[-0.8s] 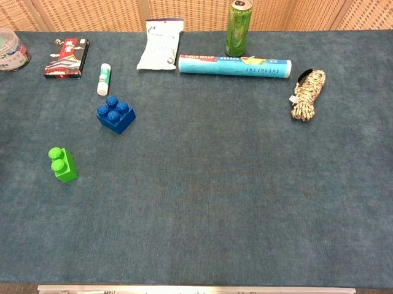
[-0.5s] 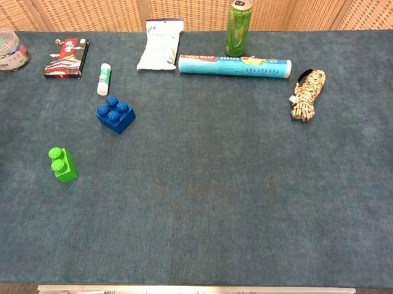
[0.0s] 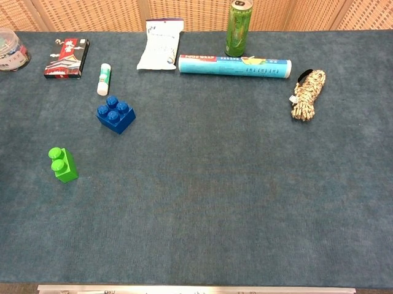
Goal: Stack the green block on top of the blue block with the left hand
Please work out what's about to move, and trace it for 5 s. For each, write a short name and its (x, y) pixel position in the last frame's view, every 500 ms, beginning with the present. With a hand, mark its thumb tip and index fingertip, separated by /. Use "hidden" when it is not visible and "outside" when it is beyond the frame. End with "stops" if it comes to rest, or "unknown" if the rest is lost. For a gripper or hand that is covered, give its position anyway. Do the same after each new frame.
green block: (63, 165) (63, 165) (63, 165) (63, 165) (63, 165) (63, 165) (63, 165) (62, 167) (61, 162) (58, 140) (71, 119)
left robot hand: outside (34, 160)/(59, 137) (35, 160)/(63, 135) (28, 166)/(62, 143) (36, 170)/(70, 148) (44, 173)/(75, 153) (53, 175)/(80, 158) (56, 176)/(74, 163) (56, 171)/(71, 158) (54, 150)/(68, 135) (68, 130)/(81, 116)

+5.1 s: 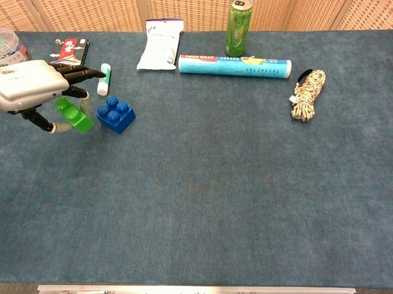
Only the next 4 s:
green block: (74, 116) (90, 111) (93, 104) (101, 107) (104, 111) stops
left robot hand: (72, 126)/(85, 112) (87, 121)/(99, 107) (93, 113)/(102, 100) (101, 115)/(110, 102) (105, 119)/(114, 106) (105, 119)/(116, 103) (96, 113)/(119, 82) (56, 104)/(76, 73) outside

